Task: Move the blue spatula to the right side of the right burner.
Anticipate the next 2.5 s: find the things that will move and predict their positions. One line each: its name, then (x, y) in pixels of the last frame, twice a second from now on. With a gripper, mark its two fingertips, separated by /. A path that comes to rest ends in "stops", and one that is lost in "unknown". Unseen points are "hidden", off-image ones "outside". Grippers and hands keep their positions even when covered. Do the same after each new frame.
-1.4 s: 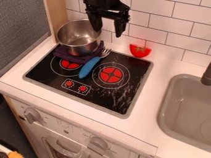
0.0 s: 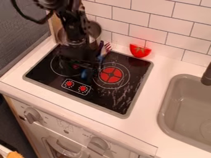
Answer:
blue-handled fork: (95, 62) (97, 61) (96, 64) (99, 74) (107, 86) (113, 95)
black robot gripper: (68, 76)/(89, 81) (75, 75)/(92, 79) (77, 77)/(91, 81) (80, 88)/(93, 92) (88, 103)/(102, 106) (95, 115)/(109, 118)

